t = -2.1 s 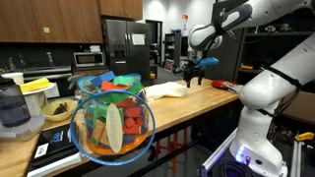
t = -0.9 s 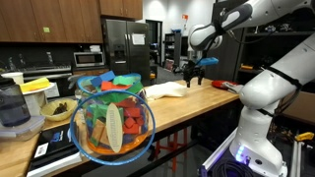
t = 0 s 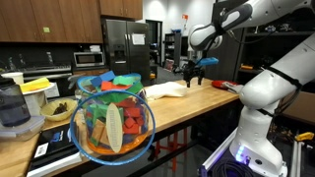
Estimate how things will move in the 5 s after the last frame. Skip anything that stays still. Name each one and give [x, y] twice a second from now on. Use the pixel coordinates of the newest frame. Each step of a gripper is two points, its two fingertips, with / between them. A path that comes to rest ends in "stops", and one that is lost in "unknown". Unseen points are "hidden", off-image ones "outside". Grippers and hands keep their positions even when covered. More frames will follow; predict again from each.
gripper: [199, 85]/[189, 88] [198, 85]/[188, 87] [195, 85]/[185, 87] [194, 86]/[184, 88] [194, 86]/[184, 88] [194, 86]/[184, 88] [195, 86]/[184, 88] [195, 87]/[184, 88] [194, 88]/[183, 88] stops

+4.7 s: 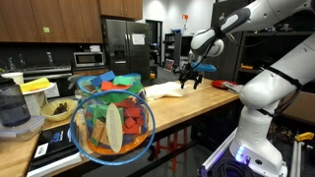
gripper: [194, 89]/[182, 89] [193, 90]/[182, 89] [193, 90]/[182, 89] [193, 90]/[182, 89] [193, 90]/[182, 89] [194, 90]/[181, 88] [193, 84]/[181, 81] [195, 80]/[183, 76] [200, 82]/[188, 78] [202, 79]/[191, 76] [202, 78]/[192, 77]

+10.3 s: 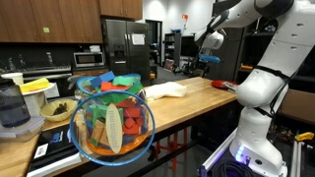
gripper: [202, 78]/[192, 76] [201, 79]/[191, 77] [199, 80]/[189, 76] [199, 80]/[189, 76] [199, 80]/[189, 76] [199, 80]/[188, 76] [199, 80]/[188, 76] [198, 81]/[188, 76] stops

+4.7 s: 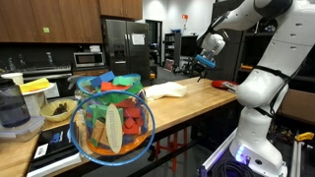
gripper: [197, 82]/[187, 77] [196, 83]/[187, 77] [196, 83]/[186, 77] [196, 83]/[186, 77] [197, 84]/[187, 79] [196, 83]/[186, 79] [196, 83]/[186, 79] [196, 83]/[186, 79] [196, 83]/[186, 79] [197, 82]/[187, 78] [205, 76]/[196, 74]

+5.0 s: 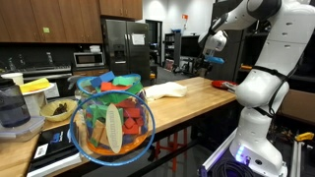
grey cloth: [233, 88] [233, 88] [233, 88] [233, 88] [233, 88] [233, 88] [233, 88] [233, 88] [232, 87] [229, 81] [225, 74]
gripper: [205, 76]/[196, 74] [217, 77]/[208, 76] [226, 79]/[216, 79] [228, 77]/[219, 79] [226, 76]/[217, 78] [231, 82]/[223, 86] [230, 85]/[223, 88] [228, 86]/[225, 87] [226, 85]/[226, 85] [224, 74]/[224, 74] [222, 61]/[221, 61]

